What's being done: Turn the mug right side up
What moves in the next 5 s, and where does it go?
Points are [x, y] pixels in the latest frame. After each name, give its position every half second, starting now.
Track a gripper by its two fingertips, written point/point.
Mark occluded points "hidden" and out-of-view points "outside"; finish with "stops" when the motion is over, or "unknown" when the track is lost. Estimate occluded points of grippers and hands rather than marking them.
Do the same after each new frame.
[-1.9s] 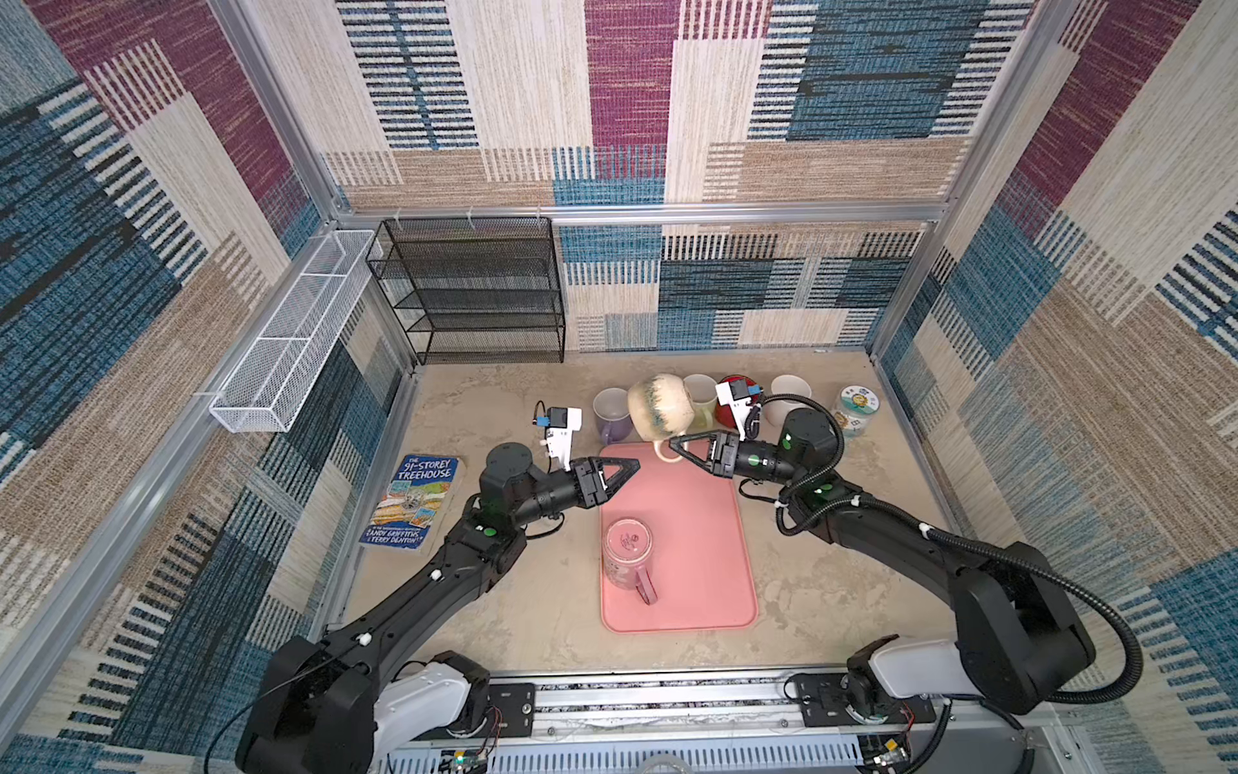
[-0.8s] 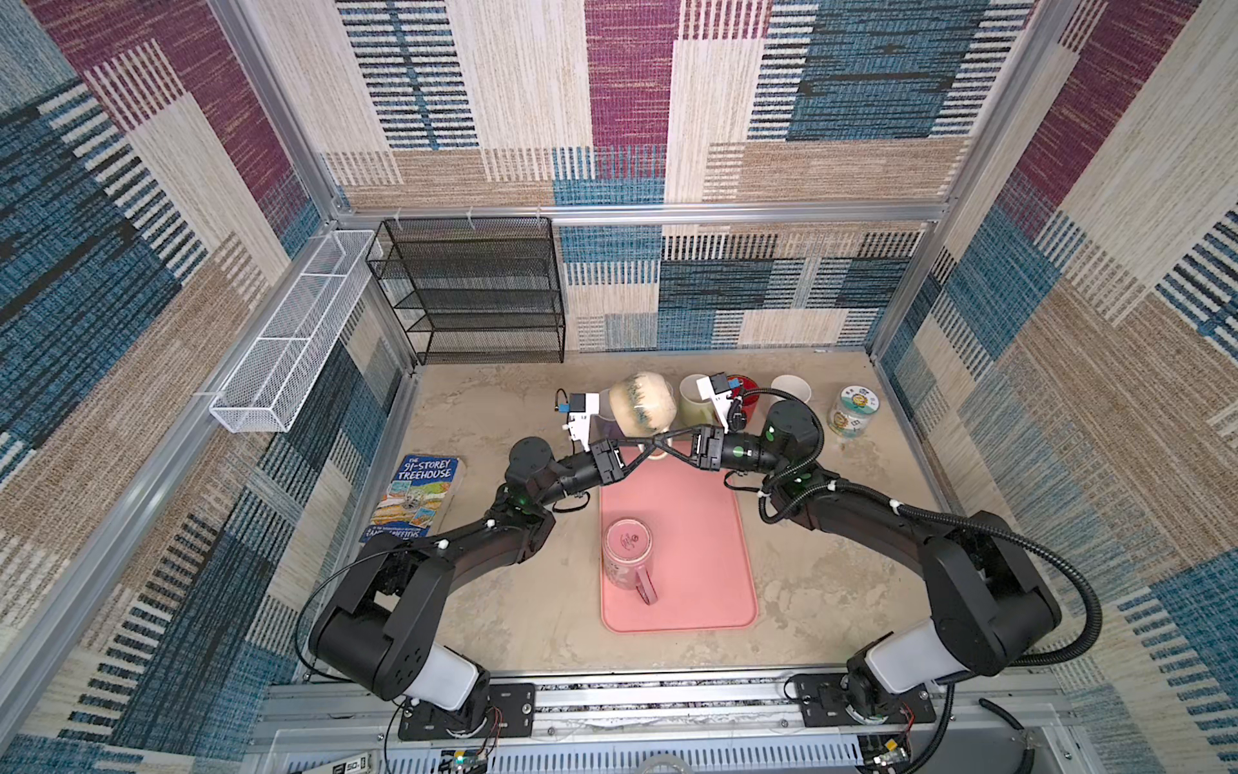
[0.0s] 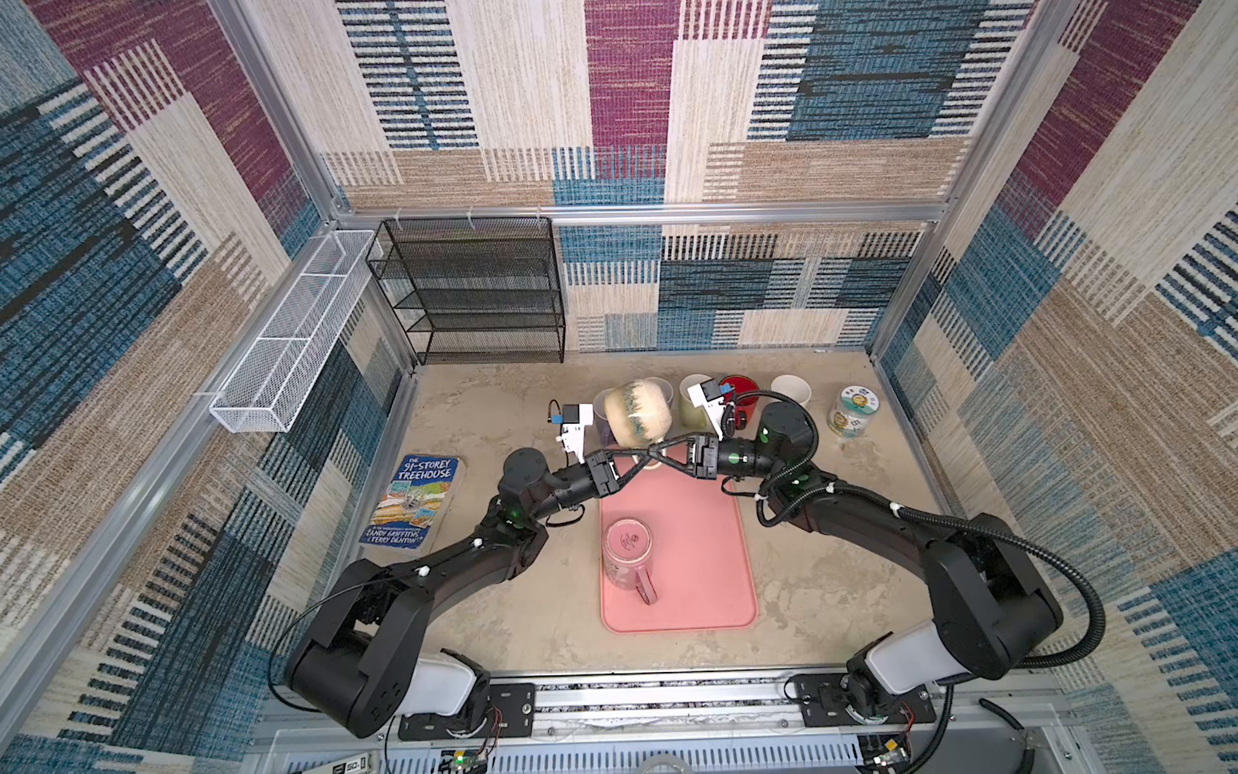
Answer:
beige mug: [636, 414] [624, 420] [593, 435] [553, 444] [534, 443] [542, 426] [553, 420] [560, 418] stops
robot's left gripper: [647, 454]/[649, 453] [637, 458]/[640, 457] [599, 470]/[605, 469] [547, 486]/[555, 485] [524, 480]/[533, 480] [530, 451]/[538, 452] [542, 442]/[550, 442] [549, 438]/[557, 438] [554, 442]/[562, 442] stops
robot's right gripper: [651, 448]/[652, 448] [651, 443]/[655, 440] [660, 461]/[674, 452] [671, 487]/[693, 473] [678, 494]/[701, 479] [684, 489]/[710, 472] [686, 486]/[713, 470] stops

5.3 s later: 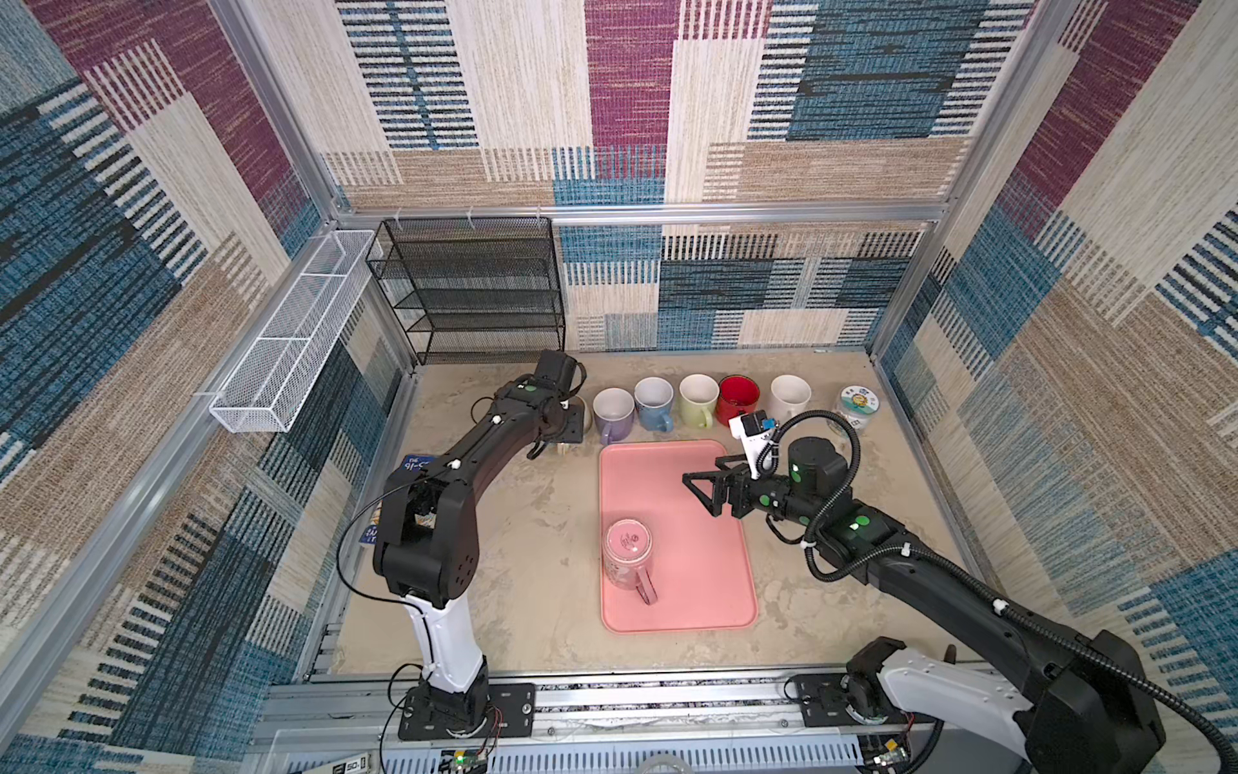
pink patterned mug: [629, 553] [629, 553] [629, 553] [629, 553] [629, 553] [627, 553] [630, 544] [644, 523] [648, 509] stops
robot's left gripper: [548, 430]/[576, 431] [536, 425]/[586, 422] [528, 443]/[578, 442] [517, 449]/[569, 445] [497, 451]/[550, 437] [490, 452]/[544, 440] [486, 471]/[541, 460] [491, 476]/[546, 468] stops
robot's right gripper: [684, 478]/[714, 463] [665, 504]/[698, 486] [656, 560]/[691, 541] [656, 581]/[693, 563] [655, 594]/[688, 580] [635, 591]/[665, 576] [641, 576]/[656, 569] [651, 558]/[659, 555] [653, 543]/[660, 540] [644, 545]/[660, 537] [648, 527]/[662, 521]

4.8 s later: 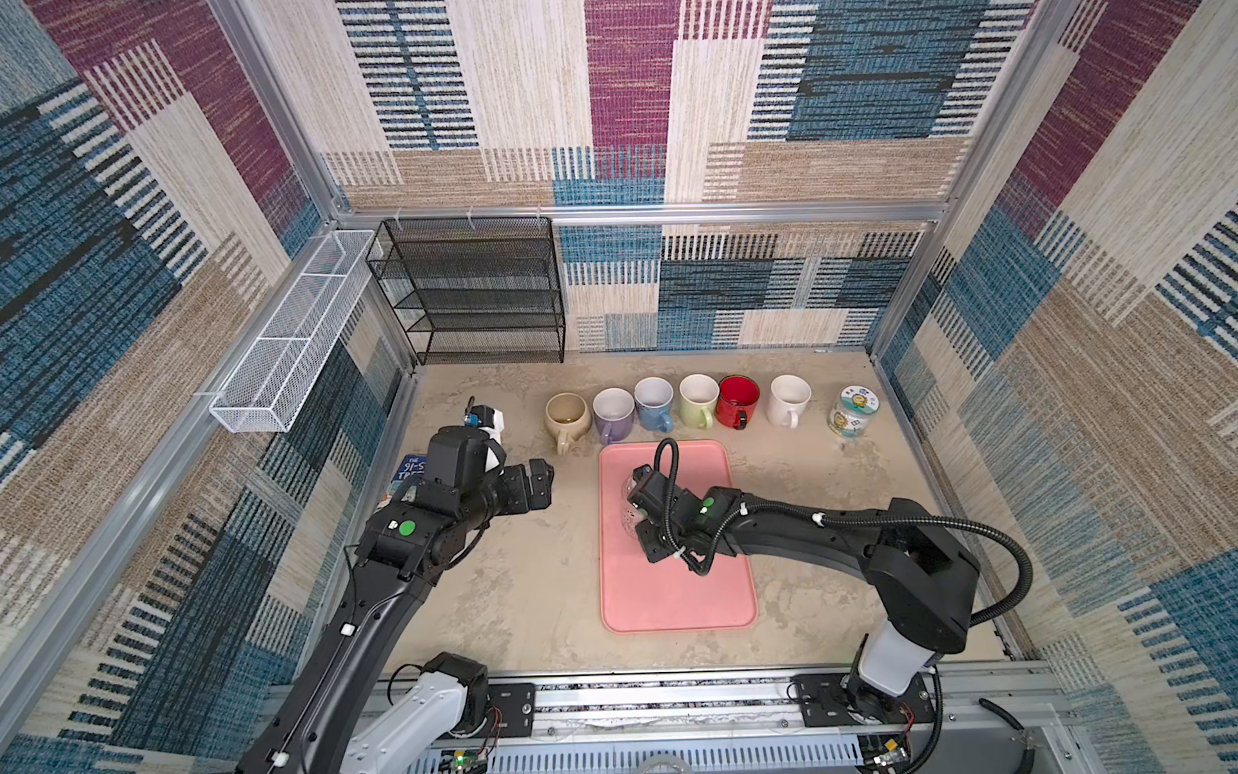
pink patterned mug: [646, 505] [644, 501] [646, 497] [662, 486] [675, 470] [675, 449] [667, 440] [660, 432] [653, 430] stops
robot's left gripper: [497, 477]/[551, 471] [497, 478]/[551, 472] [498, 479]/[551, 473] [510, 481]/[560, 472] [558, 492]/[594, 484] [581, 488]/[604, 481] [609, 485]/[624, 483] [630, 476]/[639, 477] stops
robot's right gripper: [645, 538]/[661, 530] [651, 525]/[662, 520] [654, 520]/[662, 516] [672, 510]/[679, 508] [685, 499]/[692, 497] [680, 479]/[684, 477] [673, 464]/[675, 463] [665, 463]/[666, 461] [657, 464]/[657, 462] stops

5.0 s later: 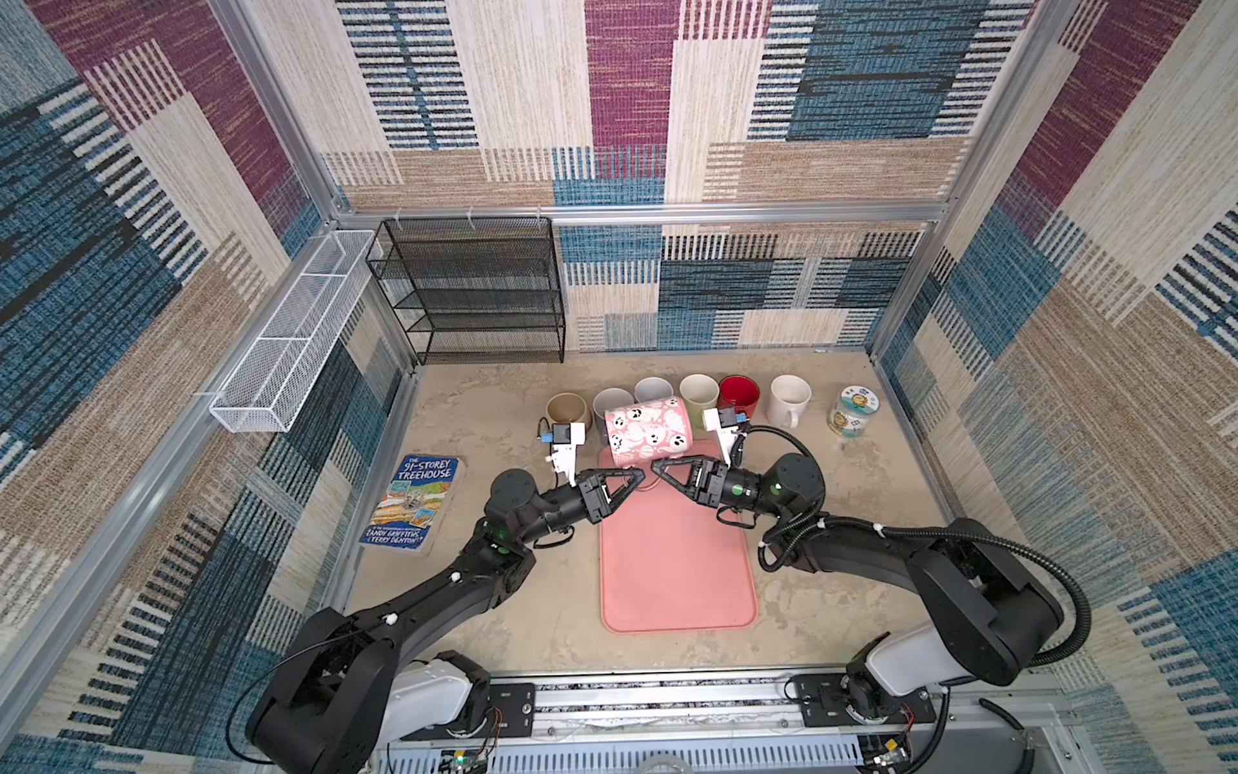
pink patterned mug: [648, 432] [624, 445] [603, 463] [590, 474] [564, 473] [530, 469] [501, 457] [495, 441] [493, 432] [506, 422] [513, 416]
robot's left gripper: [639, 473]/[642, 473] [617, 485]/[621, 485] [588, 493]/[595, 493] [576, 503]/[583, 503] [555, 492]/[565, 491] [513, 490]/[523, 489] [492, 475]/[502, 473] [487, 455]/[496, 453] [487, 444]/[496, 442] [500, 433]/[509, 431] [505, 427]/[513, 426]
robot's right gripper: [652, 467]/[652, 466] [651, 481]/[651, 475] [644, 483]/[651, 472] [644, 488]/[654, 473] [654, 492]/[666, 473] [664, 497]/[676, 474] [664, 496]/[677, 474] stops

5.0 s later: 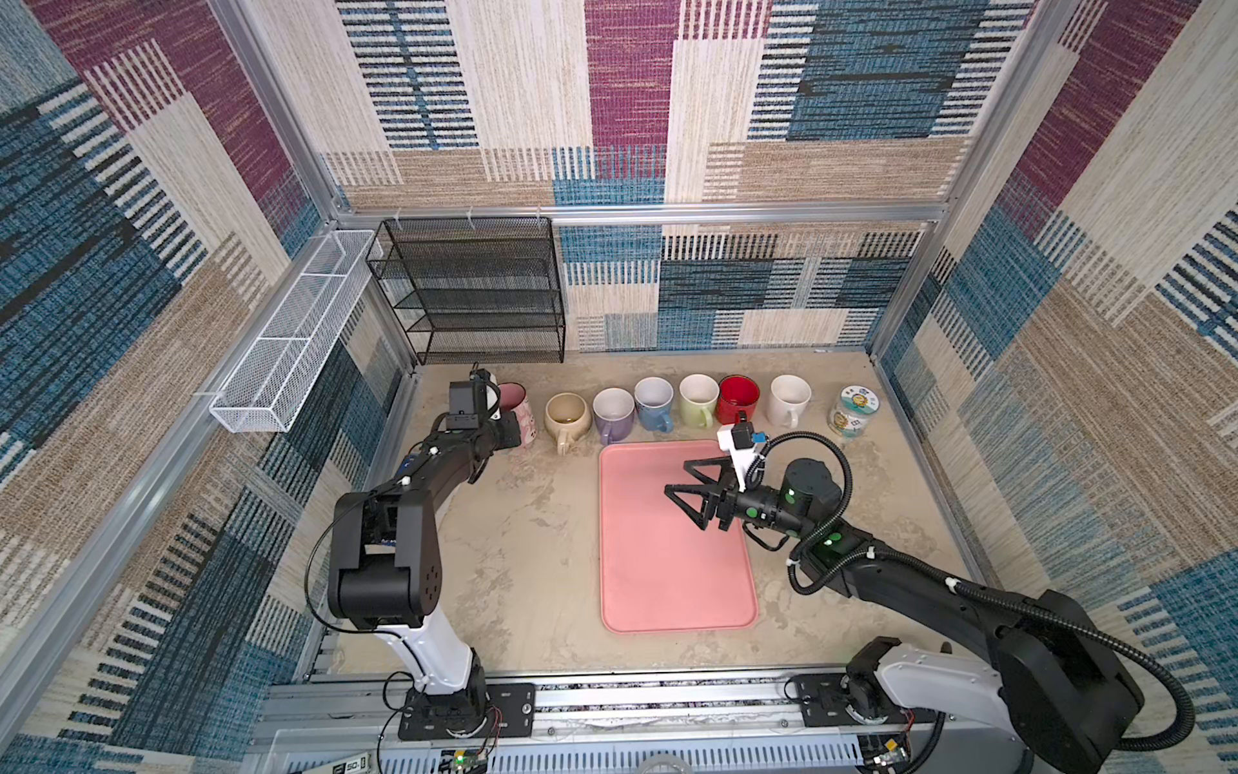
robot's left gripper: [505, 427]/[513, 426] [506, 431]/[518, 430] [488, 425]/[523, 422] [454, 442]/[505, 434] [460, 461]/[508, 457] [465, 459]/[511, 455] [464, 467]/[510, 462] [476, 473]/[523, 474] [468, 462]/[515, 461] stops
robot's right gripper: [666, 490]/[683, 467] [669, 488]/[688, 465] [675, 480]/[698, 457] [699, 448]/[742, 434] [785, 437]/[839, 443] [811, 434]/[862, 446] [811, 446]/[863, 457] [811, 470]/[865, 477] [801, 441]/[852, 441] [794, 448]/[843, 446] [794, 448]/[843, 446]

